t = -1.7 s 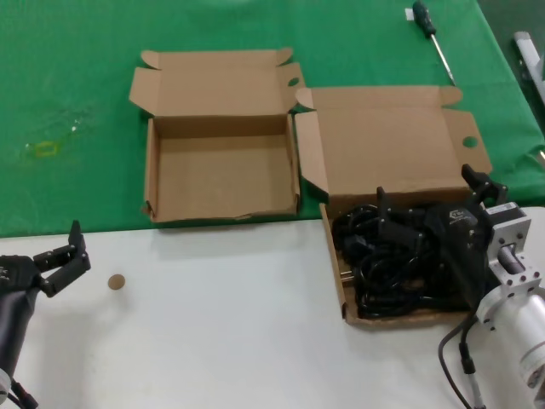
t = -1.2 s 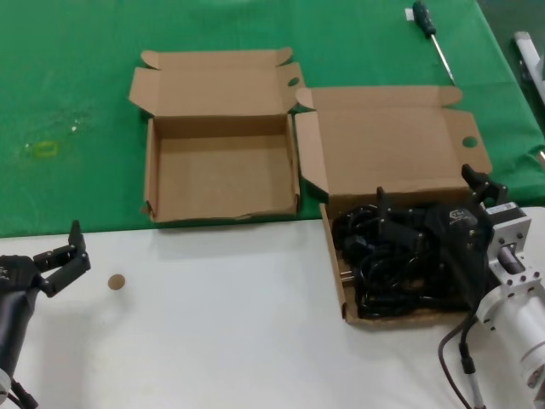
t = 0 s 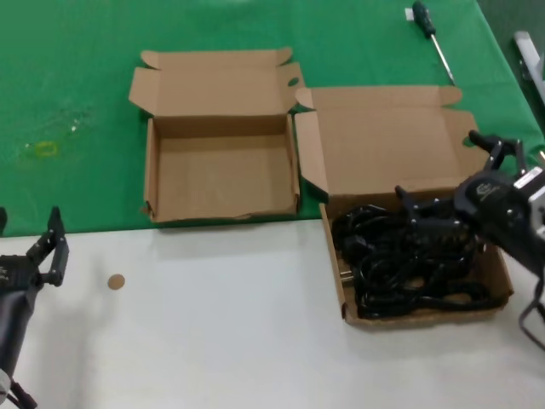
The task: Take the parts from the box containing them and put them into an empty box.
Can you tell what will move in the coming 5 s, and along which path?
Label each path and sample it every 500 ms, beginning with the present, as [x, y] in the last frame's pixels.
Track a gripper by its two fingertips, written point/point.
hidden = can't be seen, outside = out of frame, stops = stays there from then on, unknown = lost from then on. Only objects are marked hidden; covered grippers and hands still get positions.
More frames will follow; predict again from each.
black bundled power cord: [410, 251] [410, 251] [410, 251] [410, 251] [410, 251] [410, 251] [411, 249] [399, 222] [377, 180] [327, 153] [255, 151]
robot's left gripper: [3, 218]/[59, 214] [21, 213]/[44, 212] [28, 212]/[37, 211] stops
robot's right gripper: [403, 191]/[473, 136] [415, 235]/[446, 145] [475, 293]/[451, 206] [458, 269]/[424, 193] [439, 271]/[409, 206] [428, 274]/[408, 225] [419, 268]/[412, 250] [420, 248]/[416, 236] [401, 195]/[399, 183] [323, 156]/[322, 143] [250, 166]/[248, 154]

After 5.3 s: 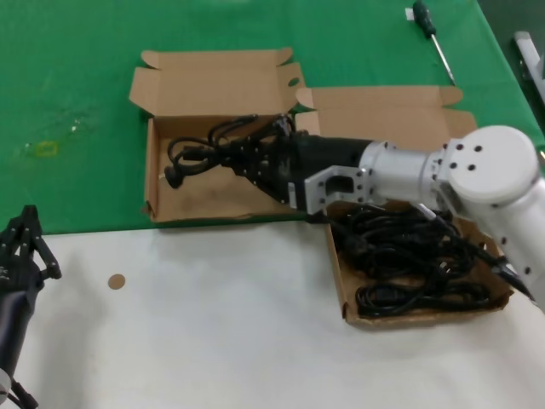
robot's left gripper: [29, 212]/[36, 211] [29, 212]/[36, 211] [29, 212]/[36, 211] [29, 212]/[36, 211] [29, 212]/[36, 211] [29, 212]/[36, 211] [27, 212]/[38, 211] [17, 214]/[47, 212] outside/[64, 216] outside/[74, 220] outside/[77, 222]
robot's right gripper: [230, 163]/[228, 151] [234, 166]/[232, 155] [231, 164]/[229, 153] [231, 158]/[229, 143] [243, 161]/[241, 126] [268, 159]/[268, 92] [273, 168]/[281, 87] [281, 174]/[311, 94] [298, 179]/[349, 109] [325, 183]/[392, 129] [362, 189]/[439, 156]

